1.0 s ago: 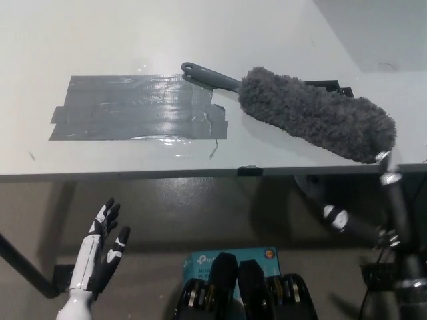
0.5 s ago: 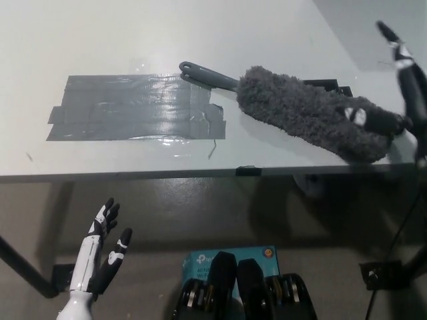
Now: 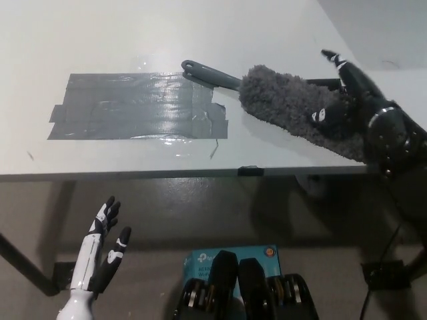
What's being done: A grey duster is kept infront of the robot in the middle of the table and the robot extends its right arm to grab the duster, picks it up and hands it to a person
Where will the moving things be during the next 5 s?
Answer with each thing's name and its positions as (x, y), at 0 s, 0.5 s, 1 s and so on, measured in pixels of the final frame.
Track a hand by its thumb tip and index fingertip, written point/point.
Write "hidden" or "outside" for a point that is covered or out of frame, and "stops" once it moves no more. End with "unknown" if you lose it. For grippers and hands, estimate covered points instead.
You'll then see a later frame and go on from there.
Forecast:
grey duster: (303, 111) (303, 111) (303, 111) (300, 112) (288, 116) (292, 125) (298, 110) (297, 112) (288, 139) (278, 173) (279, 170)
right robot hand: (309, 118)/(322, 51) (289, 135)/(297, 74) (294, 135)/(306, 82) (304, 129)/(315, 86) (306, 133)/(308, 92) (304, 142)/(310, 103) (302, 127)/(322, 97) (290, 128)/(304, 117) (281, 156)/(284, 147) (271, 186)/(274, 173) (271, 175)/(275, 161)
human hand: outside outside outside outside outside outside outside outside outside (265, 14)/(247, 20) (278, 67)/(251, 78)

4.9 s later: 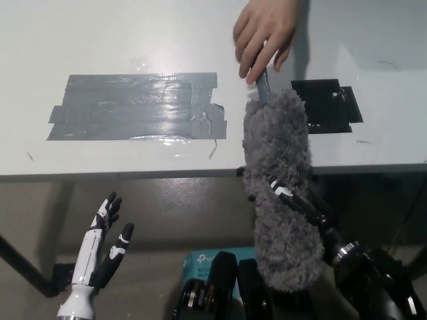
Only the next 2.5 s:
grey duster: (279, 173) (282, 159) (250, 64) (218, 10) hidden hidden
left robot hand: (131, 223)/(113, 192) (131, 223)/(113, 192) (130, 219)/(113, 186) (129, 218)/(112, 186) (125, 228)/(112, 197) (123, 230)/(112, 199)
right robot hand: (270, 179)/(275, 167) (275, 159)/(277, 136) (291, 127)/(267, 112) (319, 166)/(290, 126) (315, 216)/(320, 167) (308, 225)/(318, 176)
human hand: (277, 69)/(250, 82) (282, 58)/(257, 64) outside outside outside outside

